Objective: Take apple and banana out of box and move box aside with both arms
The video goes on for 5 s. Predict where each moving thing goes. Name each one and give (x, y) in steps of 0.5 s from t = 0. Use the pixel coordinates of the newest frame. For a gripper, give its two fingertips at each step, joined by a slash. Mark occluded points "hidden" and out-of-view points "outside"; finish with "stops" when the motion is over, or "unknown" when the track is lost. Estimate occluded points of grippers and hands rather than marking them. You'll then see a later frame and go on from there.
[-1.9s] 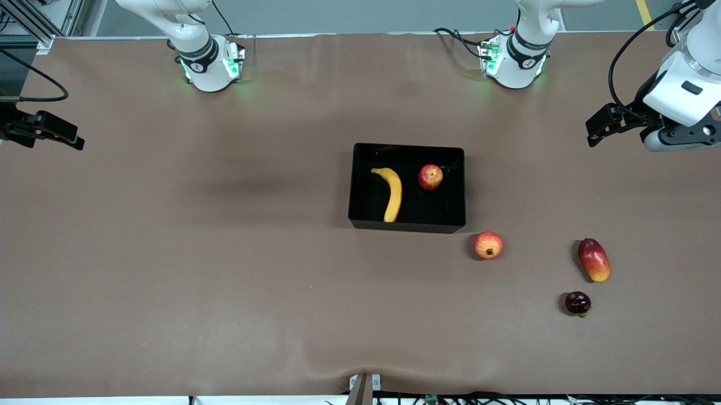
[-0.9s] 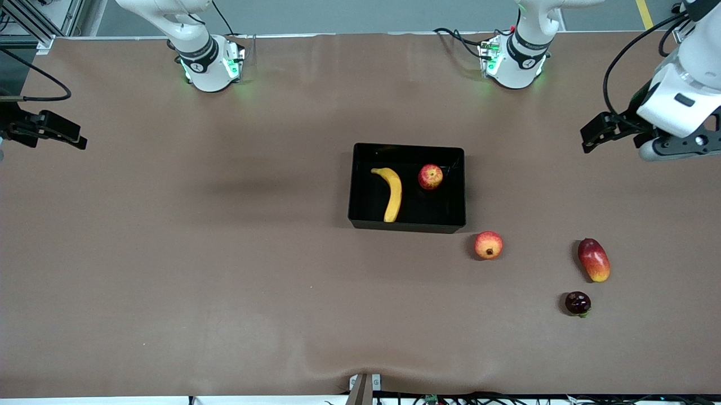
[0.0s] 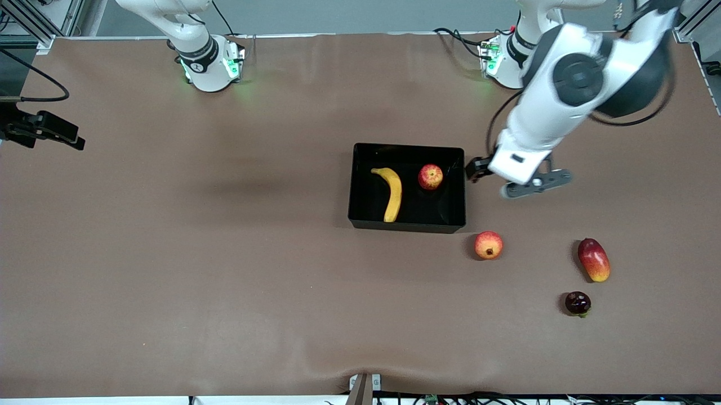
robot's left gripper: (476, 180)/(512, 170) (429, 184)/(461, 173) (418, 183)/(448, 173) (415, 184)/(443, 173) (413, 186)/(440, 176) (414, 187)/(441, 176) (416, 187)/(443, 175) (418, 185)/(444, 173) (419, 183)/(439, 174) (418, 190)/(439, 181) (458, 200)/(482, 189)
robot's right gripper: (37, 144)/(82, 146) (29, 147)/(74, 150) (22, 173)/(68, 175) (33, 199)/(80, 200) (40, 204)/(86, 205) (46, 200)/(91, 200) (49, 195)/(94, 195) (89, 201)/(132, 199) (135, 213)/(174, 208) stops

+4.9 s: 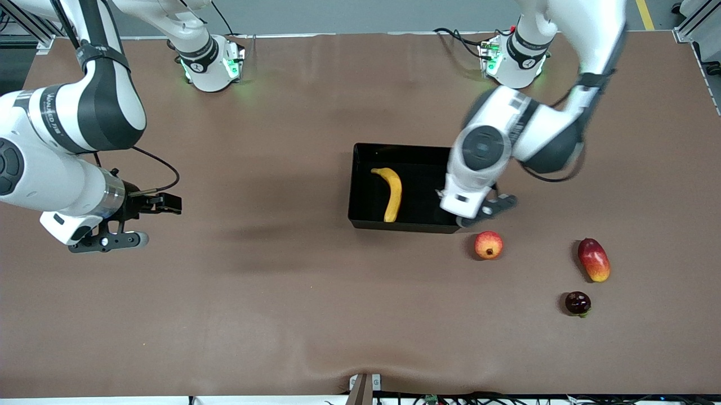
red apple: hidden (520, 207) (550, 228) (559, 239) (554, 244) stops
robot's left gripper: (449, 196)/(472, 185) (514, 217)/(539, 207) (542, 237)/(566, 228) (550, 247)/(574, 239) (546, 251)/(568, 243) (543, 258)/(575, 247) (494, 236)/(529, 228) (424, 208)/(458, 206) (382, 190)/(413, 190) (377, 189)/(406, 189) (378, 192)/(403, 192)

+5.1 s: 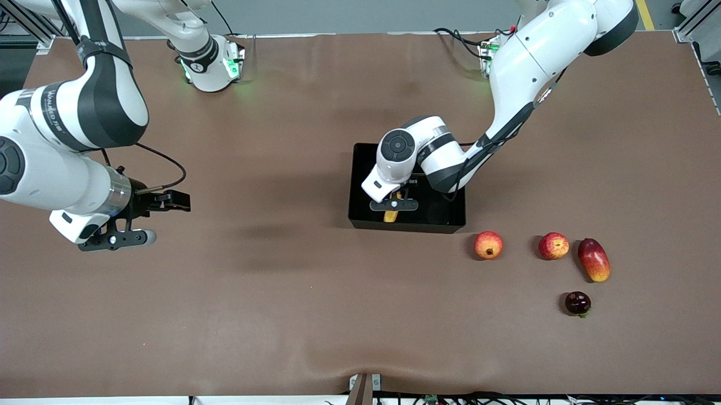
yellow banana: (391, 194) (387, 197) (384, 202) (390, 204) (433, 213) (496, 233) (537, 249) (537, 260) (527, 267) stops
robot's left gripper: (379, 192)/(401, 192) (384, 194)/(395, 194) (381, 201)/(393, 201) (387, 197)/(399, 196) (425, 207)/(439, 206) (501, 231)/(515, 231) (542, 250)/(556, 252) (538, 263)/(550, 268) (527, 270)/(539, 275) (524, 274)/(548, 284) (562, 273)/(601, 283)
robot's right gripper: (150, 212)/(187, 207) (150, 212)/(187, 207) (150, 212)/(187, 207) (149, 209)/(187, 204) (149, 209)/(186, 204) (148, 209)/(186, 204) (148, 209)/(185, 204) (148, 209)/(185, 204) (184, 201)/(222, 199) (223, 205)/(258, 203) (278, 198)/(312, 196)

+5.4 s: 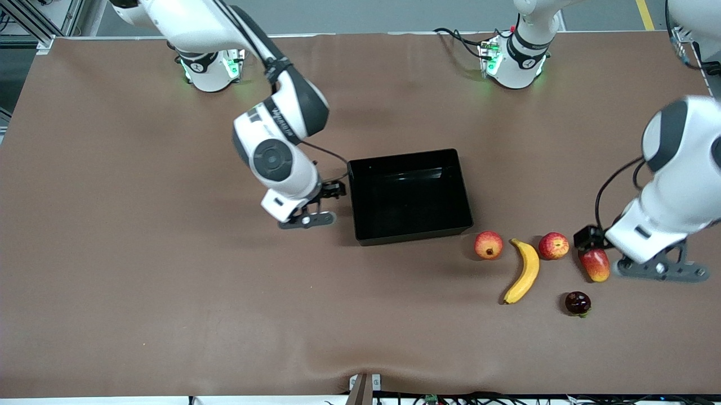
black box: (410, 197) (410, 197) (410, 197) (410, 197) (409, 196) (397, 205) (378, 224) (346, 239) (277, 242) (201, 239) (170, 239)
robot's left gripper: (584, 251)/(630, 254) (594, 216)/(646, 218) (595, 177)/(648, 177) (595, 150)/(647, 148) (594, 136)/(644, 134) (592, 137)/(642, 134) (604, 138)/(653, 134) (607, 139)/(656, 135) (604, 140)/(652, 136) (601, 142)/(649, 138) (597, 144)/(644, 140)
robot's right gripper: (304, 198)/(337, 194) (341, 198)/(371, 190) (341, 202)/(371, 195) (343, 201)/(362, 197) (351, 200)/(352, 199) (343, 206)/(344, 206) (318, 223)/(319, 223) (297, 238)/(297, 238) (223, 246)/(224, 246) (148, 235)/(148, 235) (116, 226)/(117, 226)

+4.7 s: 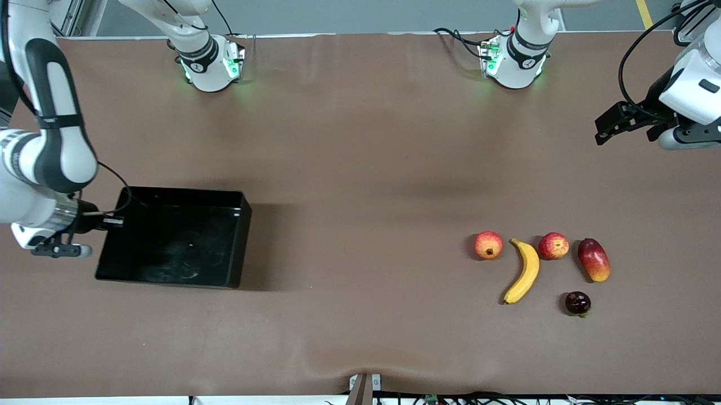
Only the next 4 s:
black box: (173, 237) (167, 241) (161, 245) stops
robot's right gripper: (128, 229)/(129, 229) (120, 227)/(121, 227) (114, 234)/(115, 234) (115, 235)/(116, 235) (92, 245)/(112, 244) (65, 267)/(102, 263) (57, 211)/(97, 210) (43, 153)/(87, 152) (44, 122)/(90, 120)

